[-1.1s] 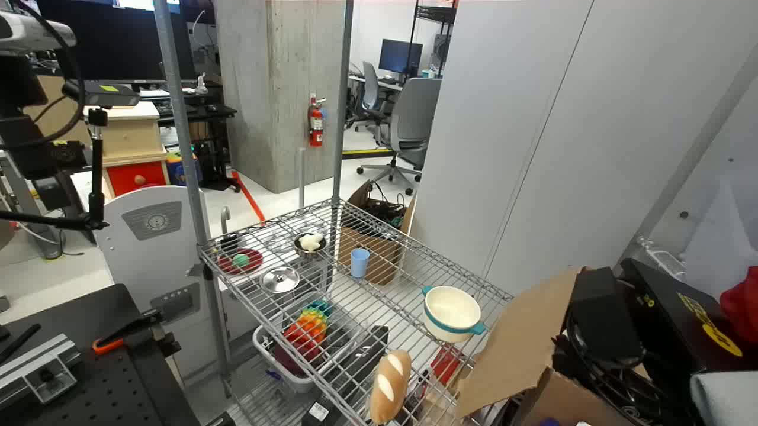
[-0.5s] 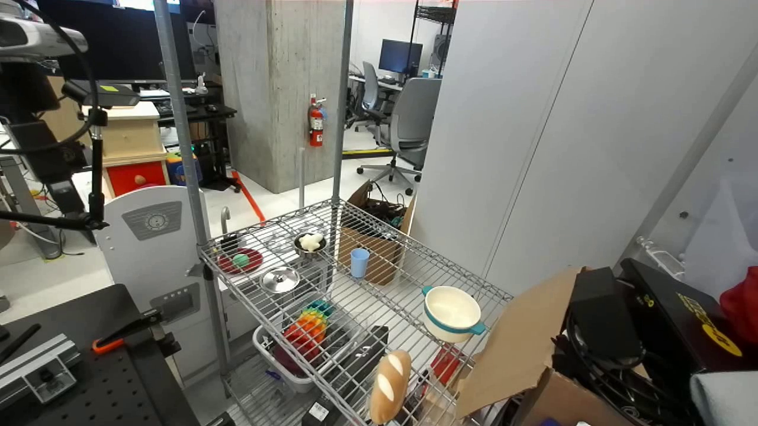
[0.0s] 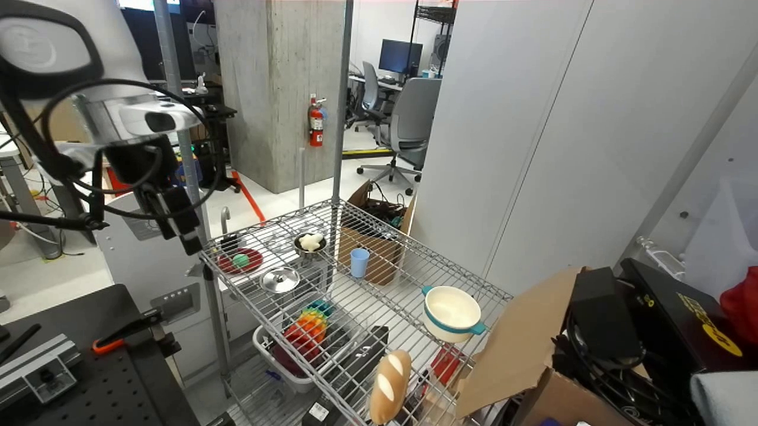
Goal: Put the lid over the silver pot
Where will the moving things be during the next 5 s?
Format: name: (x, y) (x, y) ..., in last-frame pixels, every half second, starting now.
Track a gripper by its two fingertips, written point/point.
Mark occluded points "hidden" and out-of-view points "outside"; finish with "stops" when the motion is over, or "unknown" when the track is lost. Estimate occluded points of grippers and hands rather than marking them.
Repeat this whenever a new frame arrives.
silver pot lid: (280, 280) (280, 280) (280, 279) (284, 273) (287, 267) (285, 264) (283, 260) (279, 238) (290, 240) (302, 243) (310, 245)
gripper: (196, 250)/(174, 237) (258, 273)/(235, 260) (288, 293)/(269, 278) (298, 282)/(281, 266) (299, 277)/(288, 267) (298, 277)/(287, 267) (295, 271)/(283, 262) (291, 245)/(279, 238) (312, 257)/(300, 250) (322, 255)/(311, 248) (325, 250)/(313, 243)

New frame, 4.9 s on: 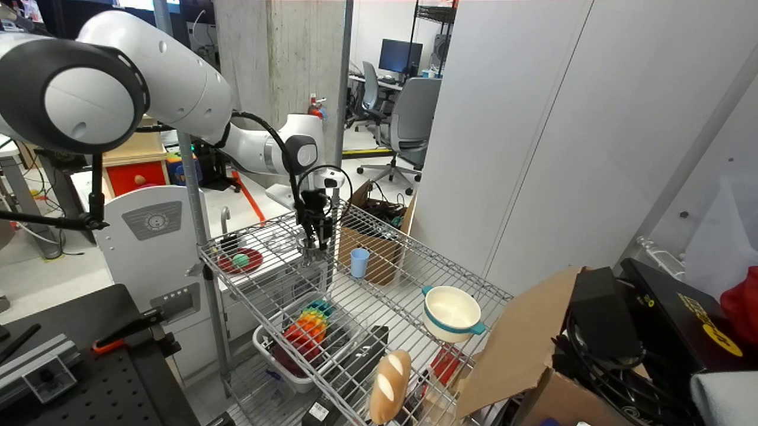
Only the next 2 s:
gripper: (324, 249)/(312, 242) (325, 252)/(314, 245) (322, 245)/(311, 239) (326, 245)/(310, 236) (320, 232)/(304, 223)

